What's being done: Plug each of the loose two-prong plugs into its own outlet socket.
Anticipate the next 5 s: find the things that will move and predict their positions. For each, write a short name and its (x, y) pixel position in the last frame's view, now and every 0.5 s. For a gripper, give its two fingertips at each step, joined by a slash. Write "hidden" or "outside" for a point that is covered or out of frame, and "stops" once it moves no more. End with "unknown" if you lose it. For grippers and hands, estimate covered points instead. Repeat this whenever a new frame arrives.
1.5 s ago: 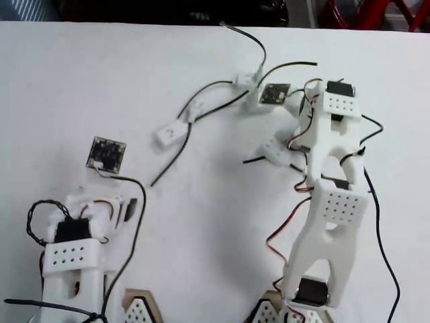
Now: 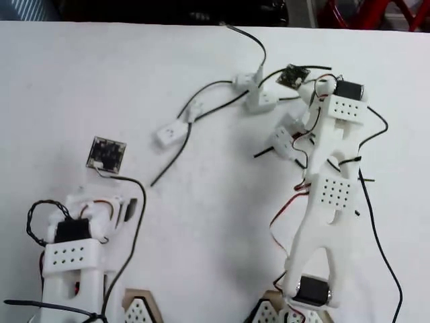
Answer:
white two-prong plug with black cord: (292, 125) (288, 122) (284, 119) (283, 118) (284, 118) (285, 118) (285, 118) (284, 118) stops
right gripper: (306, 140)/(314, 132) (308, 140)/(315, 132) (310, 140)/(317, 132) (309, 140)/(317, 133) (306, 141)/(314, 133) (303, 141)/(312, 133) (304, 139)/(313, 131) (309, 136)/(318, 127) (315, 140)/(324, 130) (311, 159)/(321, 148) (304, 181)/(316, 168)

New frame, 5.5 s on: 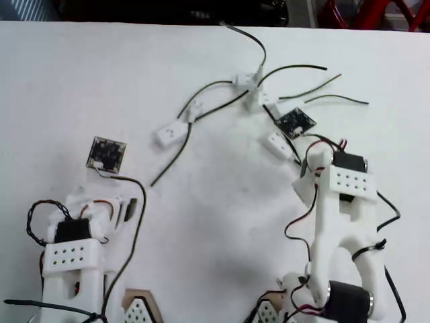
white two-prong plug with black cord: hidden (314, 183) (317, 184) (325, 176) (298, 181) (250, 198) (244, 204) (245, 203) (251, 185) (266, 156) (283, 148)
left gripper: (118, 213)/(129, 213) (118, 213)/(129, 213) (118, 213)/(129, 213) (118, 213)/(129, 213) (118, 213)/(129, 213) (118, 213)/(129, 213) (118, 213)/(129, 213) (118, 213)/(129, 213) (117, 208)/(128, 208) (120, 189)/(133, 191) (138, 158)/(152, 166)
right gripper: (303, 195)/(318, 180) (307, 190)/(321, 180) (311, 188)/(322, 182) (319, 181)/(330, 175) (293, 187)/(304, 181) (245, 205)/(256, 197) (240, 210)/(250, 201) (240, 208)/(251, 200) (246, 191)/(258, 184) (259, 163)/(273, 160) (275, 152)/(289, 154)

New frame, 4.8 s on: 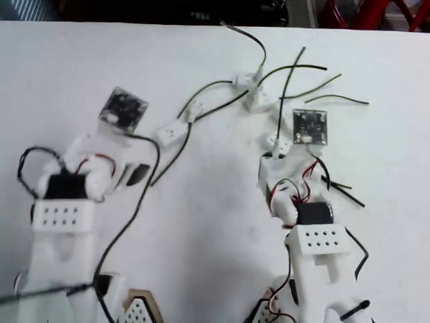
white two-prong plug with black cord: (276, 150) (293, 145) (293, 145) (293, 147) (295, 146) stops
white outlet socket with black cord: (171, 133) (171, 133) (171, 133) (166, 124) (162, 132) (168, 170) (179, 198) (181, 201) (181, 200) (171, 193) (163, 187)
white two-prong plug with black cord: (194, 111) (194, 111) (194, 111) (183, 100) (178, 106) (186, 142) (196, 168) (196, 171) (200, 174) (204, 154) (203, 145)
left gripper: (126, 172)/(142, 177) (155, 137)/(168, 150) (163, 134)/(173, 147) (158, 131)/(166, 141) (152, 144)/(159, 152) (157, 181)/(164, 190) (166, 204)/(174, 215) (170, 211)/(178, 225) (173, 211)/(183, 228) (165, 197)/(174, 212) (156, 188)/(165, 198)
right gripper: (268, 155)/(282, 156) (285, 146)/(300, 151) (285, 146)/(300, 151) (284, 149)/(300, 153) (286, 148)/(302, 153) stops

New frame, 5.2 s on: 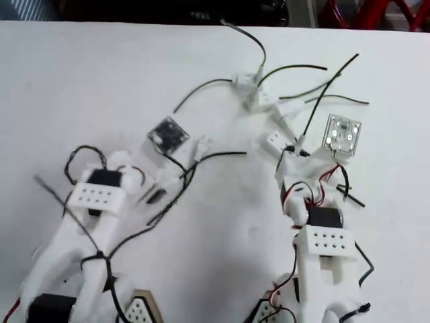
white outlet socket with black cord: (163, 186) (155, 182) (155, 182) (150, 171) (148, 166) (146, 161) (145, 158) (144, 159) stops
white two-prong plug with black cord: (201, 148) (200, 149) (200, 149) (199, 148) (198, 145) (197, 143) (195, 140) (187, 135) (179, 130) (175, 129) (175, 129)
left gripper: (155, 187)/(163, 196) (136, 168)/(144, 172) (154, 192)/(165, 203) (144, 174)/(158, 193) (137, 159)/(152, 180) (129, 144)/(146, 166) (123, 131)/(141, 154) (119, 126)/(136, 149) (115, 122)/(130, 145) (120, 132)/(133, 154) (131, 153)/(141, 174)

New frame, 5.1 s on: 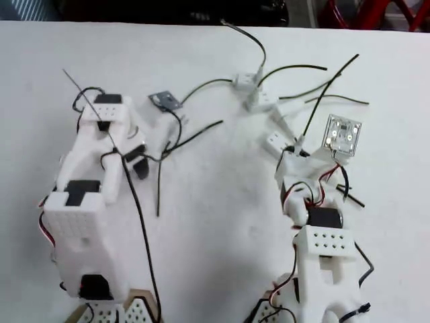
white two-prong plug with black cord: (298, 147) (298, 147) (257, 153) (217, 157) (181, 162) (151, 166) (147, 173) (148, 172) (154, 164) stops
white outlet socket with black cord: (142, 161) (157, 167) (160, 168) hidden hidden hidden hidden hidden hidden hidden hidden
white two-prong plug with black cord: (175, 129) (189, 131) stops
left gripper: (133, 157)/(143, 178) (148, 150)/(162, 174) (103, 160)/(119, 176) (95, 162)/(110, 171) (100, 161)/(114, 165) (109, 158)/(121, 158) (132, 148)/(143, 149) (106, 147)/(120, 143) (92, 164)/(105, 158) (89, 173)/(102, 167) (90, 173)/(102, 168)
right gripper: (290, 148)/(305, 153) (290, 148)/(305, 153) (249, 157)/(264, 159) (210, 163)/(225, 162) (174, 168)/(189, 164) (144, 174)/(160, 167) (141, 180)/(156, 172) (141, 175)/(157, 168) (146, 168)/(161, 162) stops

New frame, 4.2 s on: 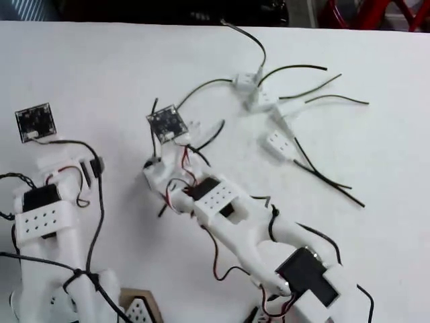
white two-prong plug with black cord: (191, 132) (191, 132) (190, 132) (189, 132) hidden hidden hidden hidden (212, 122) (245, 128) hidden
right gripper: (148, 165)/(163, 159) (146, 168)/(161, 162) (145, 171)/(159, 164) (145, 172)/(159, 165) (158, 159)/(172, 152) (169, 149)/(184, 141) (175, 146)/(190, 139) (181, 143)/(197, 136) (195, 133)/(210, 128) (234, 134)/(249, 138) (257, 142)/(279, 145)

